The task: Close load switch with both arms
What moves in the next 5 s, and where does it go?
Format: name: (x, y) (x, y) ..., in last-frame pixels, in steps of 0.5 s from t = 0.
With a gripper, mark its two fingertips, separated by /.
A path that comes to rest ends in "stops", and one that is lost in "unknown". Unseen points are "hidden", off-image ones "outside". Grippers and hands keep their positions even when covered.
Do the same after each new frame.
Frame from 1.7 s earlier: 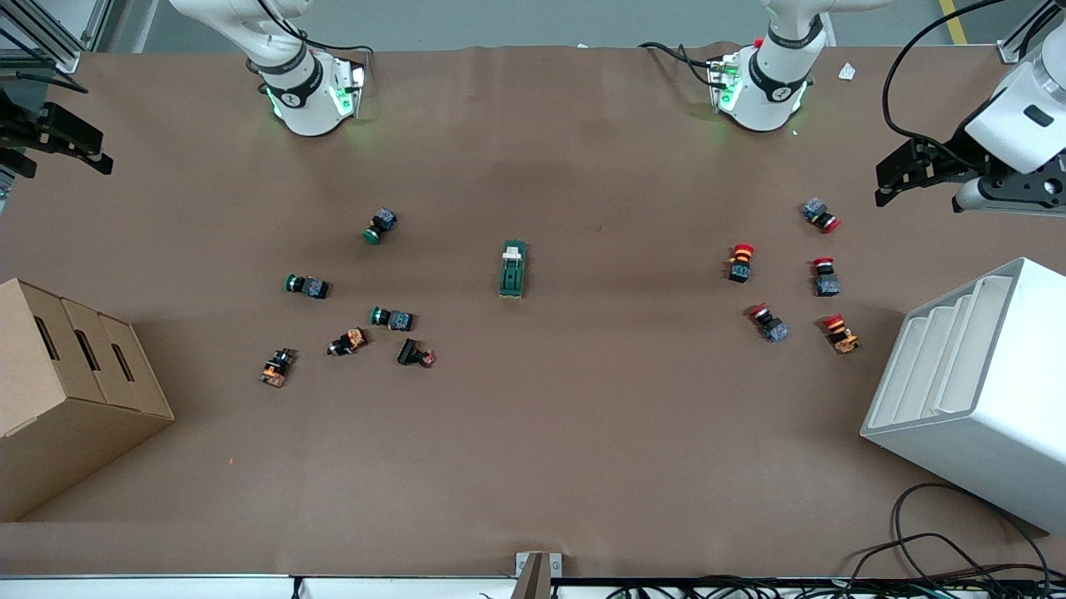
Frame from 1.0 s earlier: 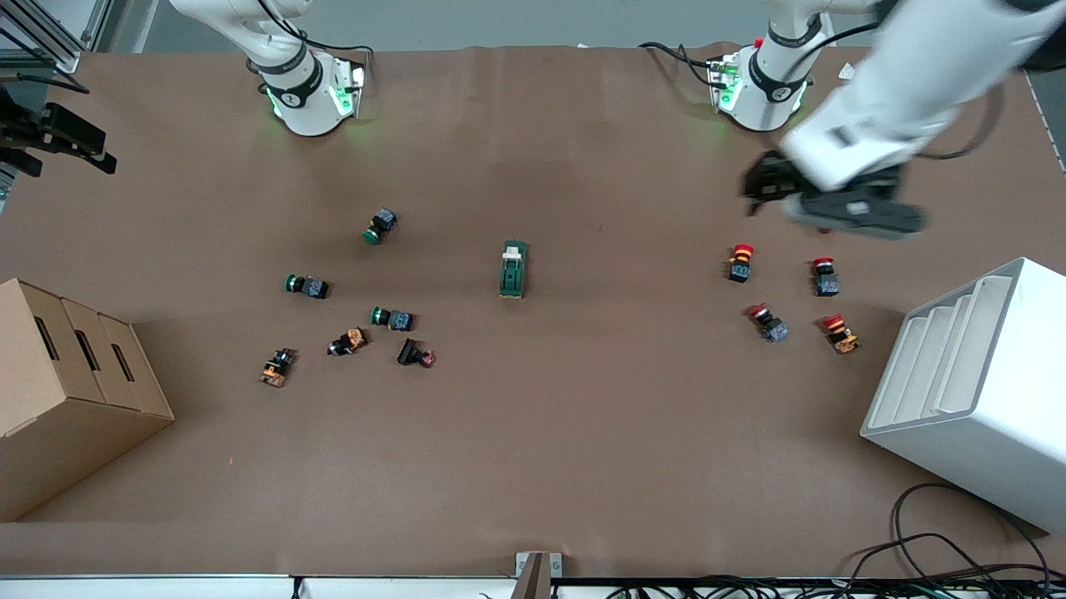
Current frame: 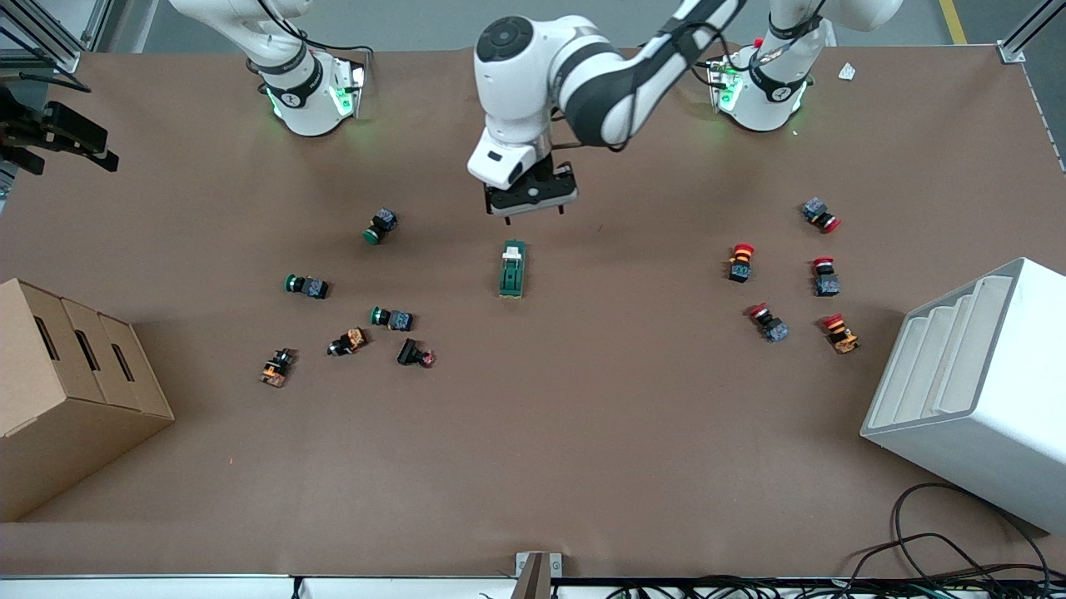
robot's left gripper: (510, 221)/(559, 211) (493, 224)/(537, 214) (497, 229)/(539, 223) (500, 237)/(541, 236) (499, 239)/(538, 240) (501, 235)/(540, 236) (500, 235)/(540, 236) (497, 242)/(537, 244) stops
robot's right gripper: (45, 168)/(114, 165) (44, 168)/(114, 165) (49, 174)/(118, 171) (53, 189)/(121, 186) (96, 228)/(159, 229) (265, 235)/(316, 255) (405, 226)/(447, 251) (479, 225)/(514, 249) (494, 236)/(527, 259) (500, 245)/(532, 267) (512, 247)/(541, 272)

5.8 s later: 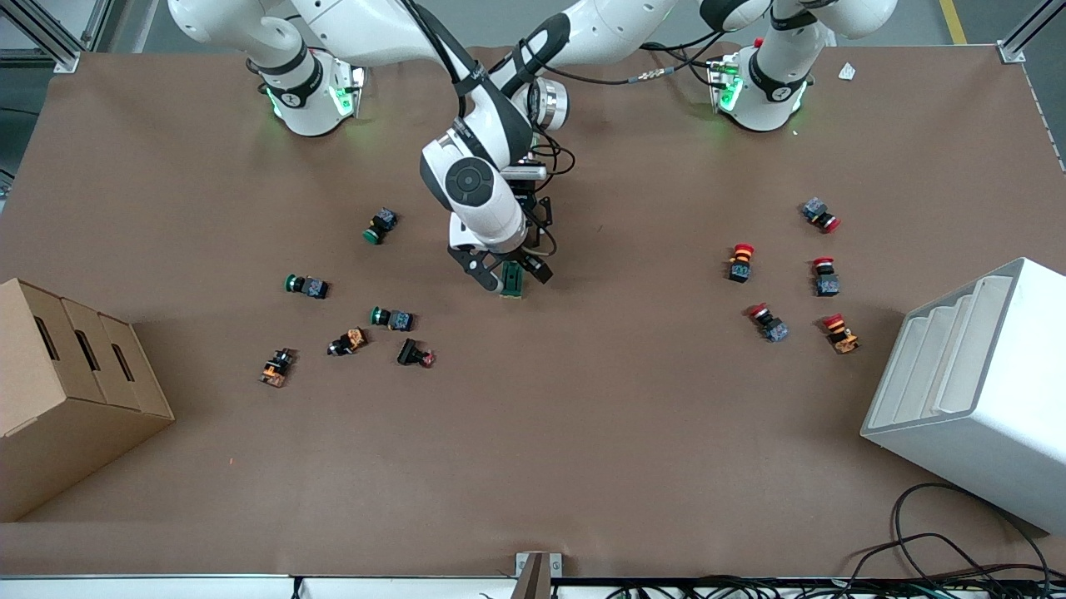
robot's left gripper: (496, 246)/(536, 246) (496, 245)/(536, 247) (496, 245)/(536, 247) (496, 246)/(536, 247) (496, 246)/(536, 247) (496, 246)/(536, 247) (491, 246)/(532, 245) (496, 237)/(538, 226) (526, 256)/(573, 235) (629, 271)/(682, 243) (748, 270)/(815, 254)
robot's right gripper: (512, 250)/(542, 277) (516, 267)/(546, 293) (509, 282)/(539, 308) (505, 287)/(535, 313) (506, 290)/(536, 316) (474, 300)/(508, 324) (354, 304)/(401, 318) (185, 296)/(241, 297) (77, 261)/(138, 264) (66, 250)/(132, 251) (76, 241)/(140, 242)

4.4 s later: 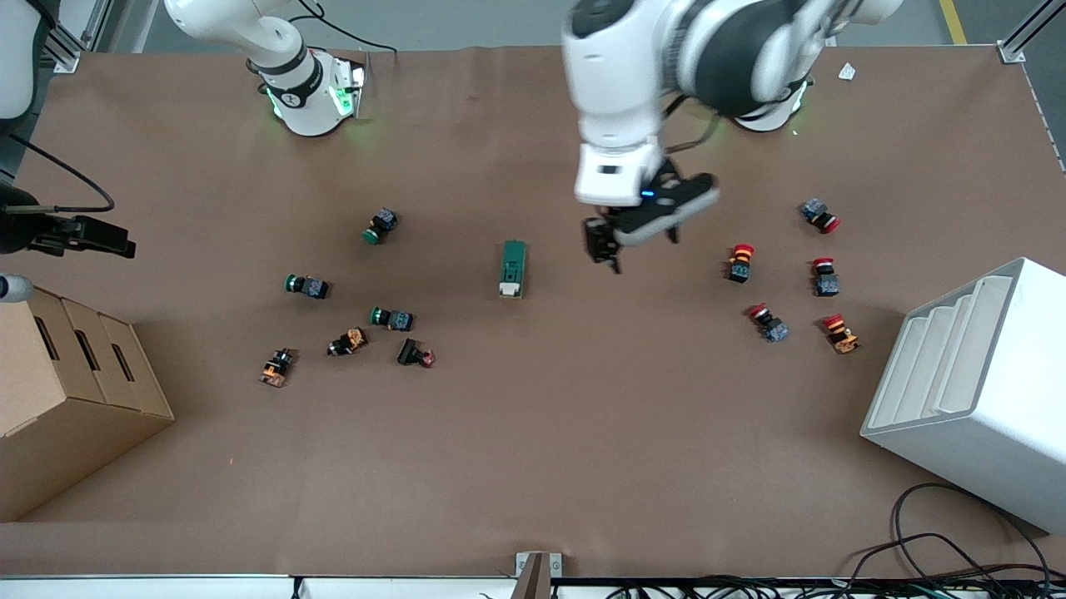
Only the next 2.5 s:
robot's left gripper: (616, 269)/(668, 241) (738, 272)/(804, 254) (857, 241)/(927, 237) (899, 210)/(970, 210) (890, 197)/(961, 199) (885, 183)/(957, 186)
robot's right gripper: (64, 250)/(130, 251) (76, 241)/(140, 242) (73, 242)/(134, 244) (61, 225)/(126, 228) (58, 205)/(124, 208) (61, 189)/(127, 192)

